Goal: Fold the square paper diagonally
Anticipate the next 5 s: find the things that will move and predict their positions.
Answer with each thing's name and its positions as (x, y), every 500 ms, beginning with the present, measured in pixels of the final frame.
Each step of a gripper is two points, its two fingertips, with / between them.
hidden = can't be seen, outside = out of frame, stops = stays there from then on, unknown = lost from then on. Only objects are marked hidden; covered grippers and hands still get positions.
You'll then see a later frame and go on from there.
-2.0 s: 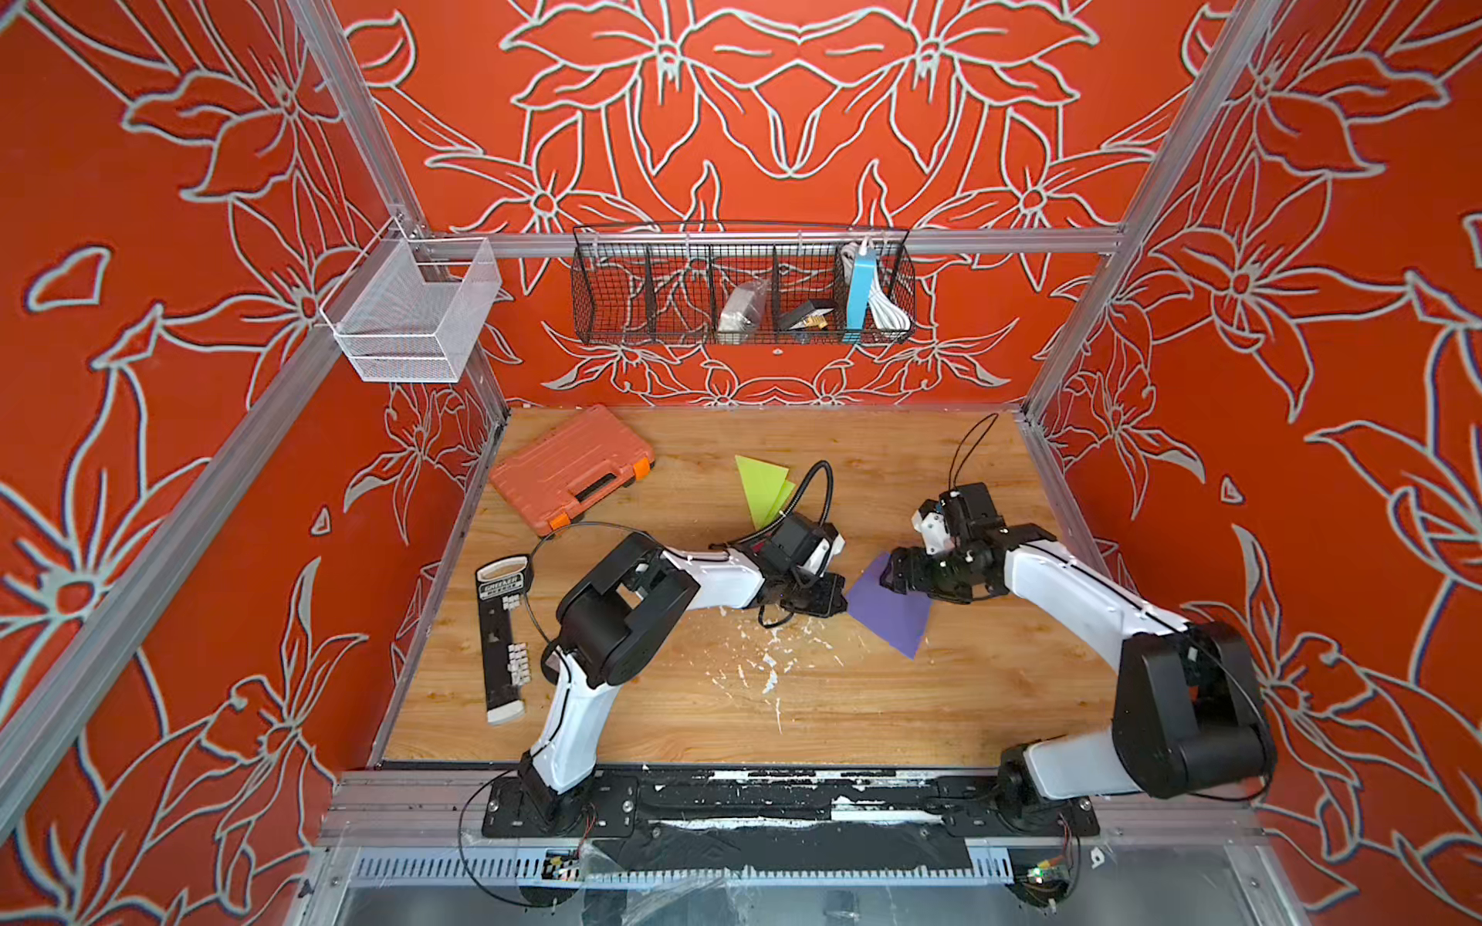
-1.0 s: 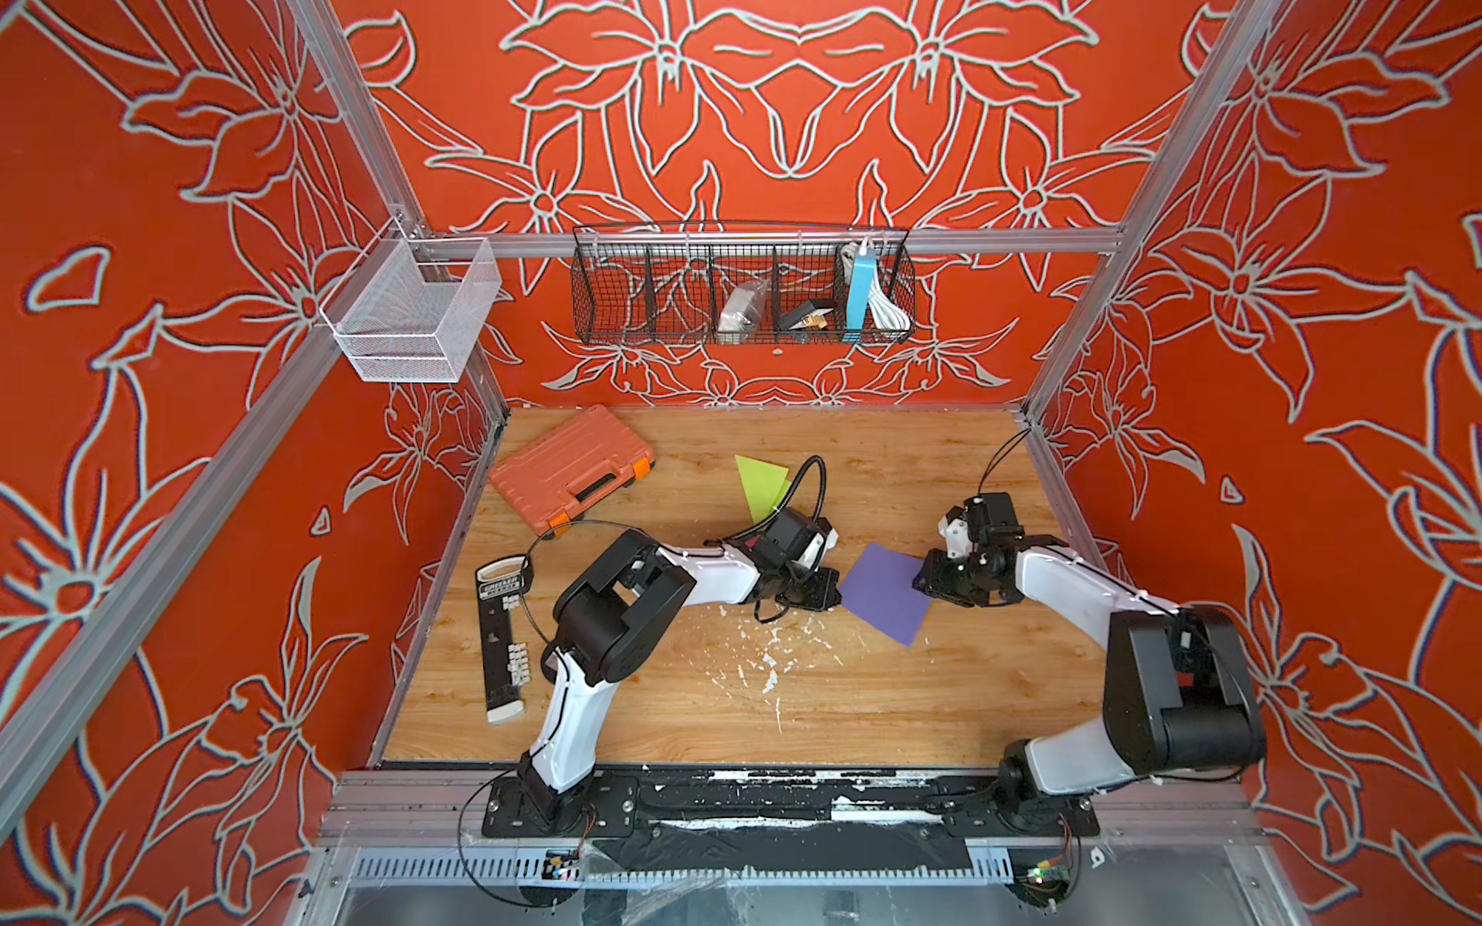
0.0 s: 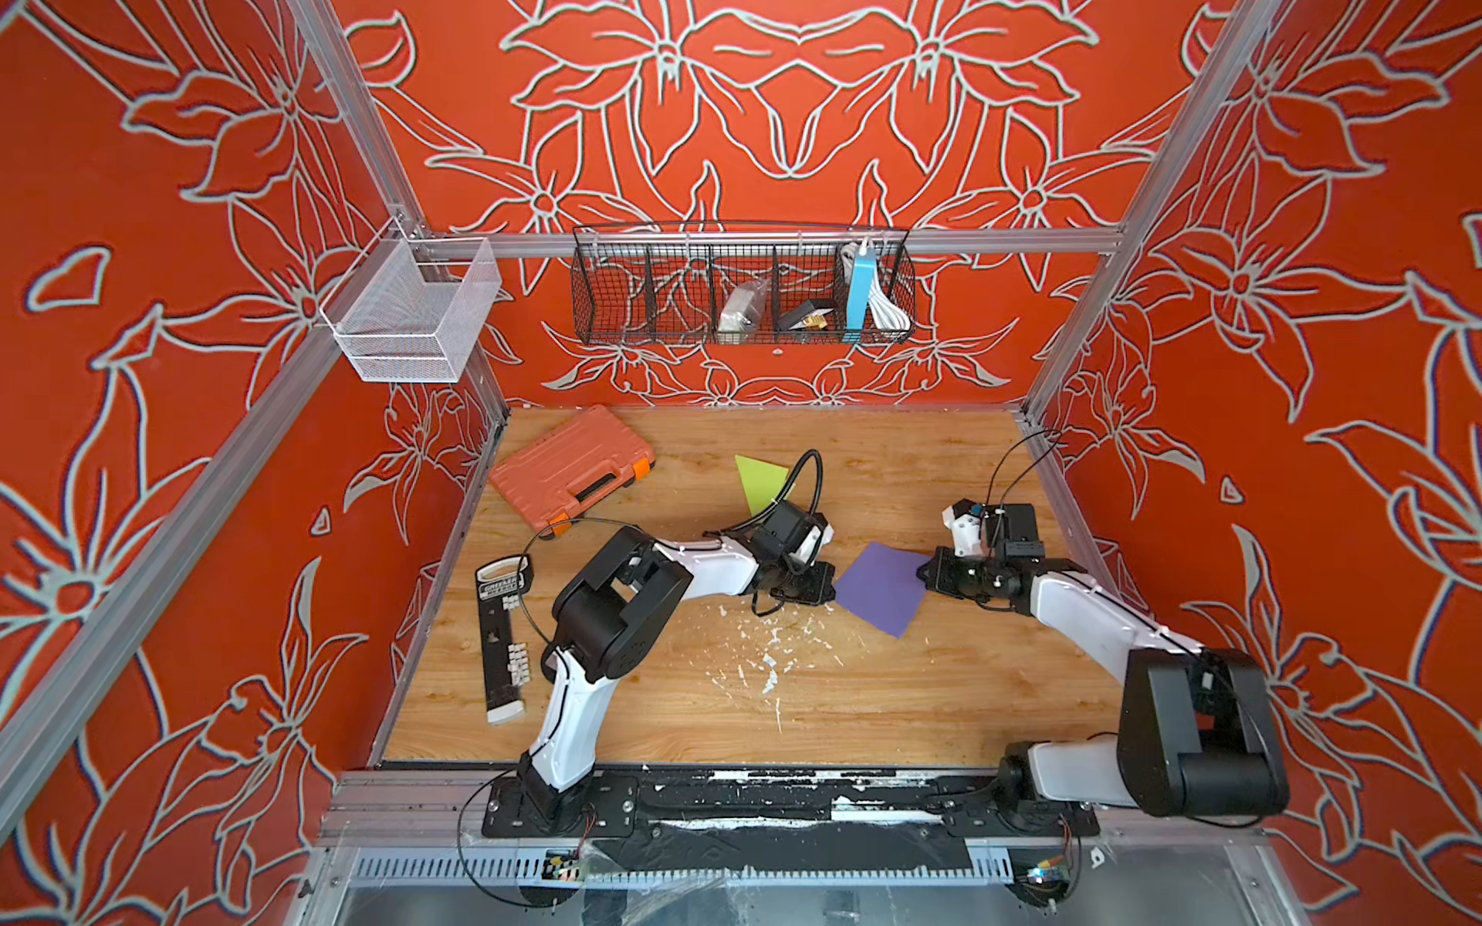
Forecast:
robot's right gripper: (918, 572)/(918, 572) (894, 585)/(894, 585) (876, 595)/(876, 595) (869, 594)/(869, 594) (861, 594)/(861, 594) (854, 595)/(854, 595) stops

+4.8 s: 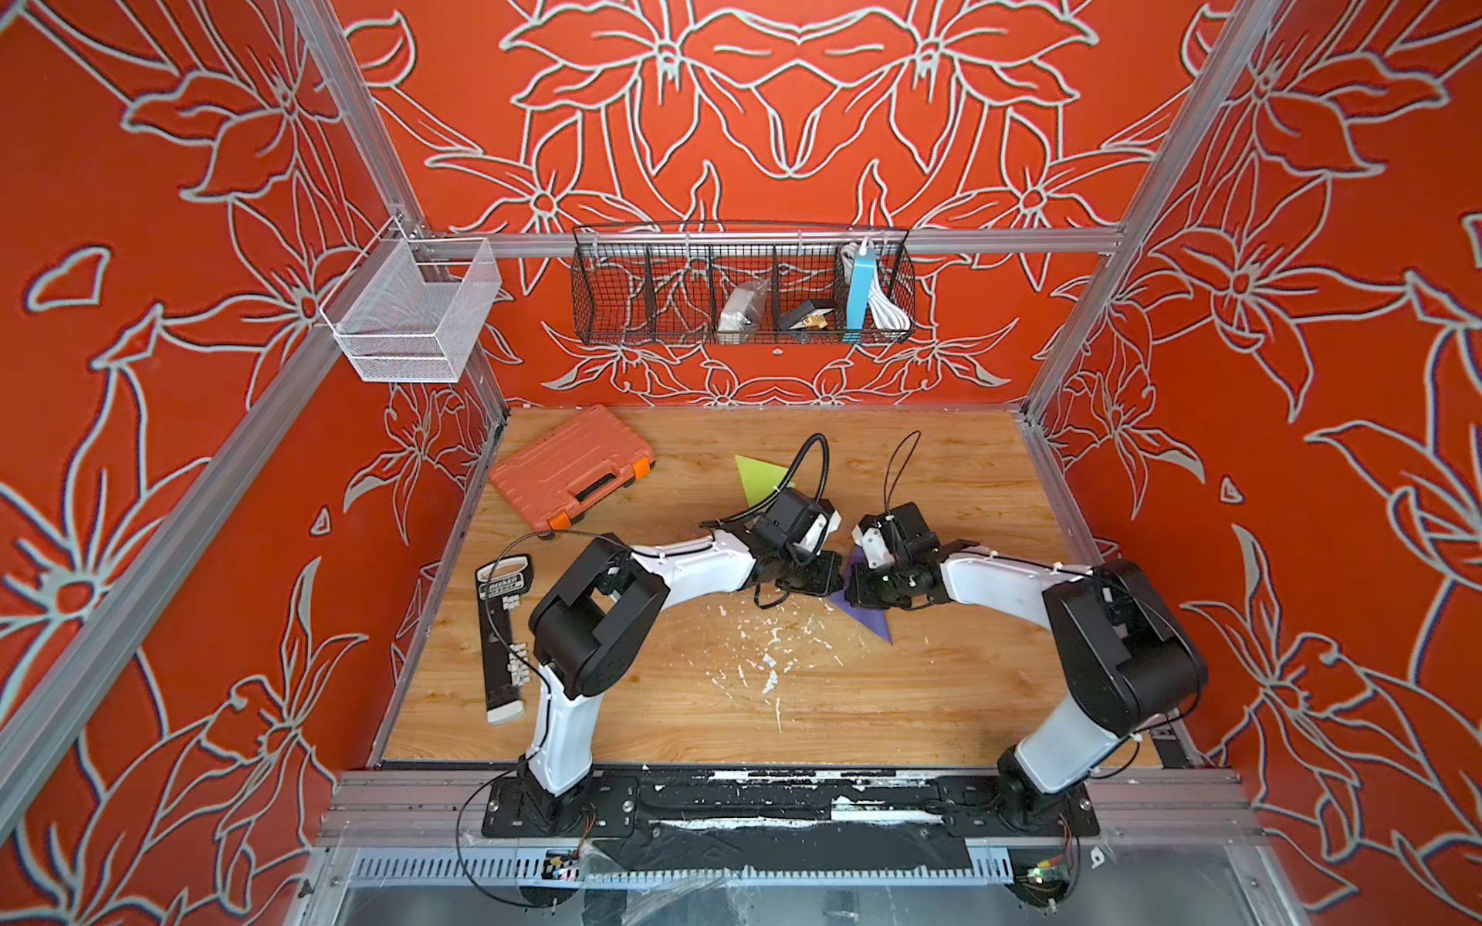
robot's right gripper: (846, 597)/(846, 597) (846, 597)/(846, 597) (845, 597)/(845, 597) (849, 597)/(849, 597) (867, 592)/(867, 592) (882, 587)/(882, 587) (886, 584)/(886, 584) (892, 570)/(892, 570) (883, 568)/(883, 568) (870, 584)/(870, 584) (874, 570)/(874, 570)

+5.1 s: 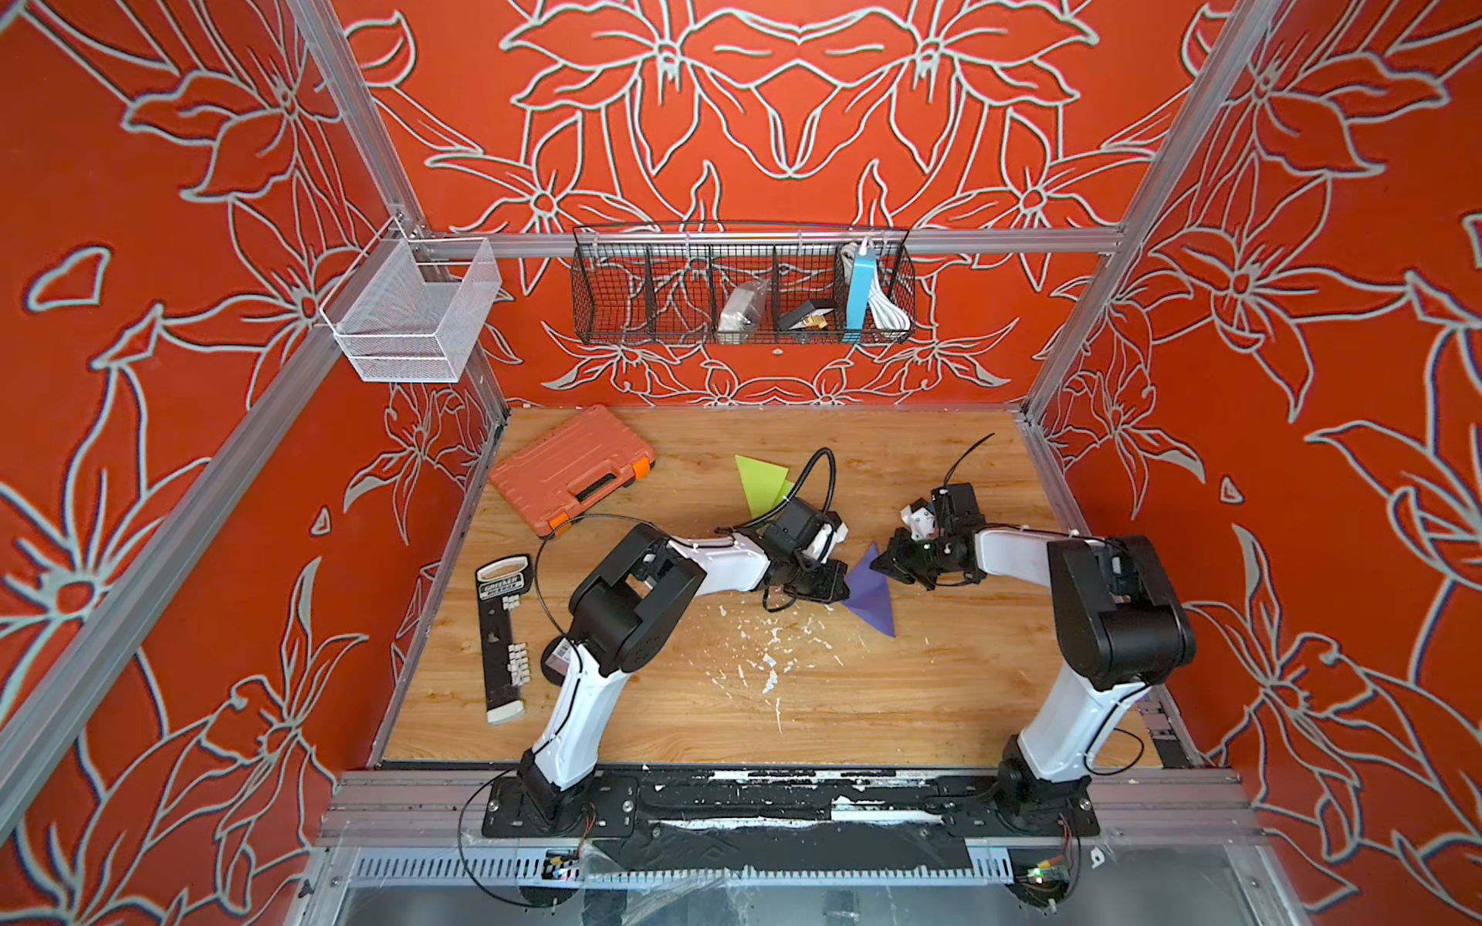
robot's right gripper: (874, 566)/(874, 566) (881, 554)/(881, 554) (883, 541)/(883, 541) (889, 546)/(889, 546) (862, 587)/(862, 587) (868, 602)/(868, 602) (891, 602)/(891, 602) (893, 600)/(893, 600) (871, 602)/(871, 602) (884, 615)/(884, 615) (900, 622)/(900, 622)

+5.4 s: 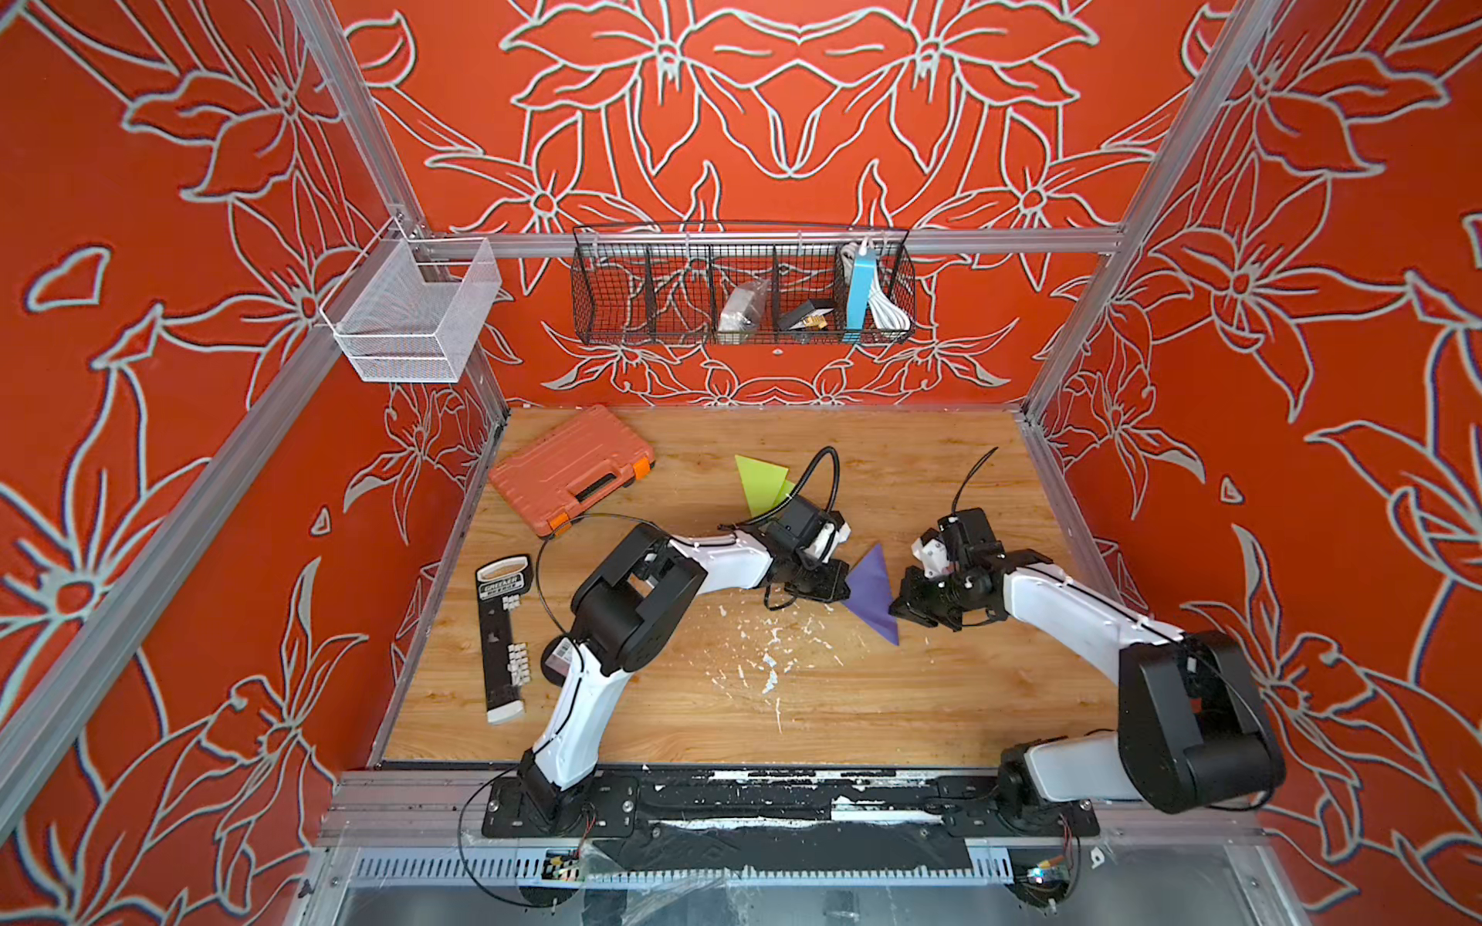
robot's right gripper: (890, 611)/(890, 611) (885, 627)/(885, 627) (894, 633)/(894, 633) (901, 635)/(901, 635) (894, 626)/(894, 626) (897, 643)/(897, 643) (905, 645)/(905, 645) (896, 601)/(896, 601) (885, 592)/(885, 592) (882, 573)/(882, 573) (877, 558)/(877, 558)

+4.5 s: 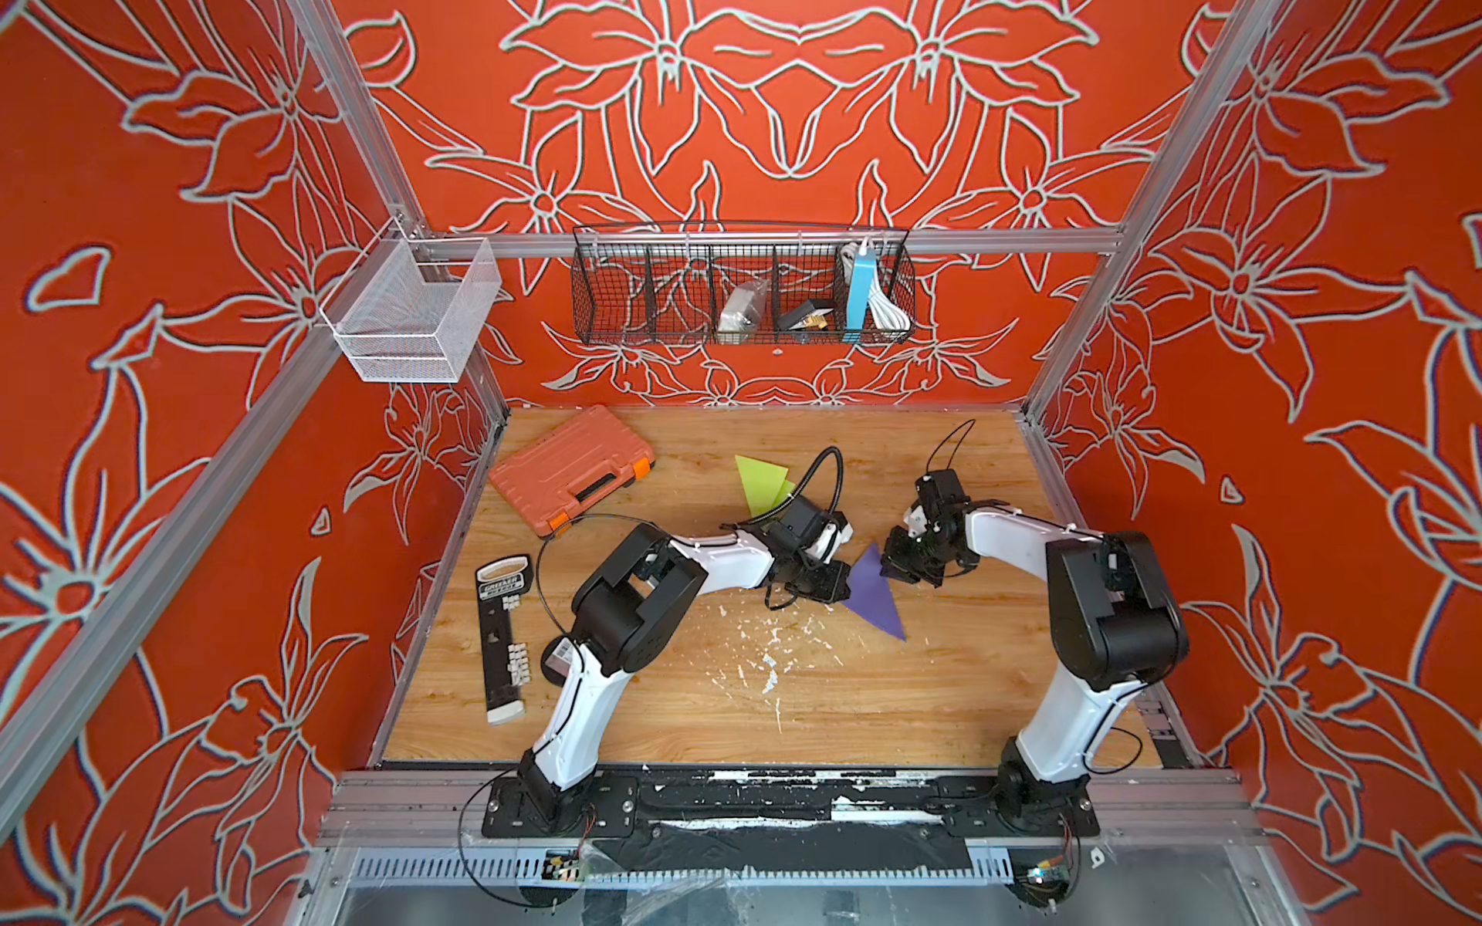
robot's left gripper: (848, 596)/(848, 596) (848, 596)/(848, 596) (853, 600)/(853, 600) (859, 603)/(859, 603) (873, 615)/(873, 615) (849, 592)/(849, 592) (865, 575)/(865, 575) stops

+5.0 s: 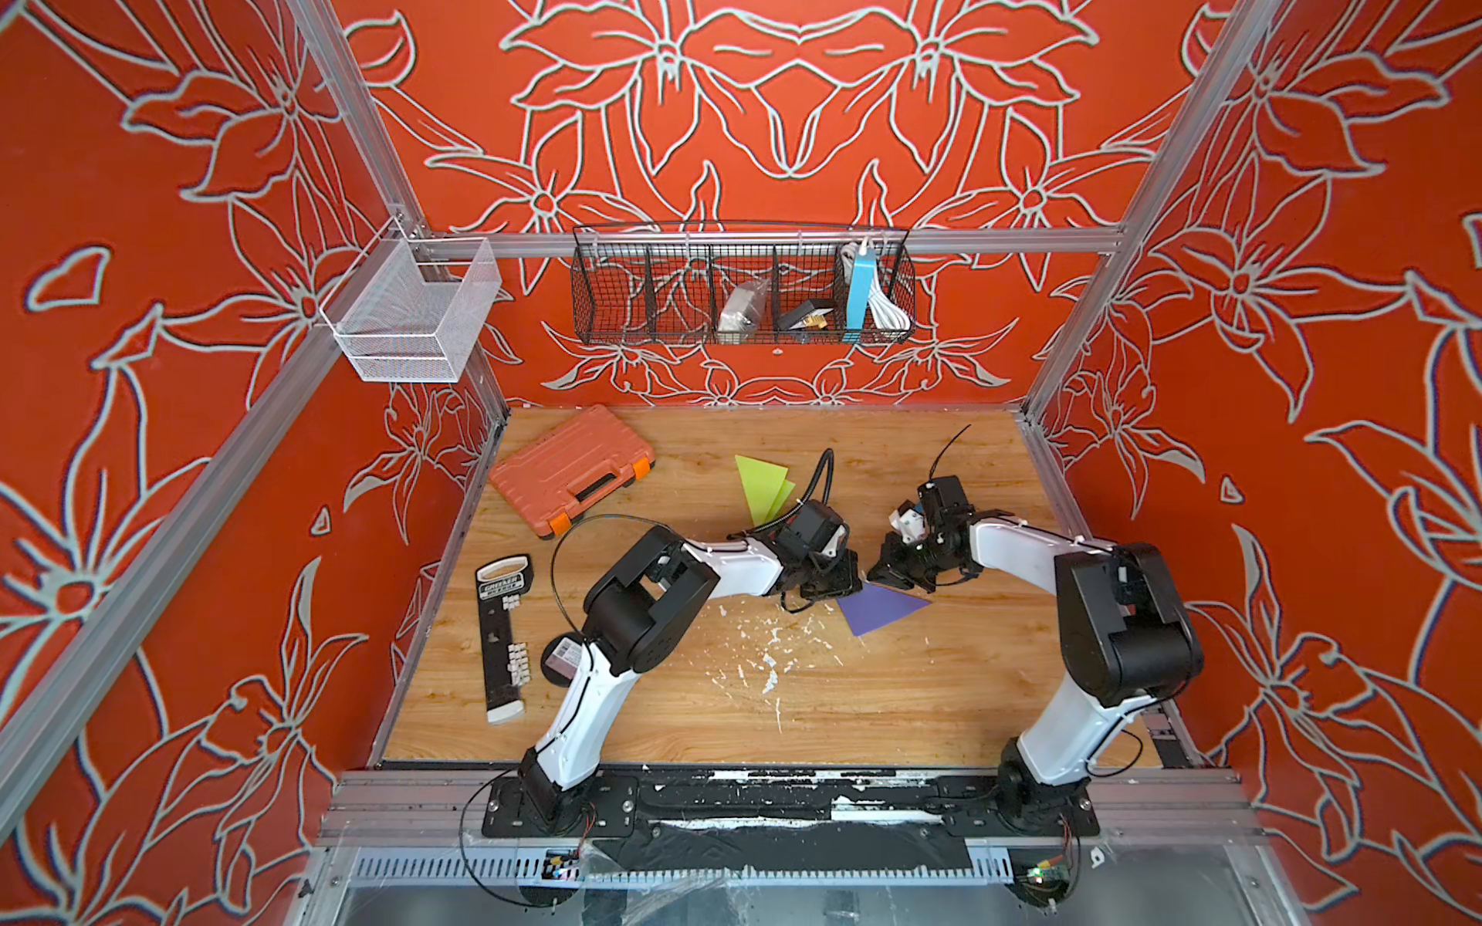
robot's right gripper: (868, 577)/(868, 577) (869, 584)/(869, 584) (874, 585)/(874, 585) (892, 595)/(892, 595) (914, 603)/(914, 603) (928, 606)/(928, 606) (934, 585)/(934, 585) (893, 586)/(893, 586) (890, 599)/(890, 599) stops

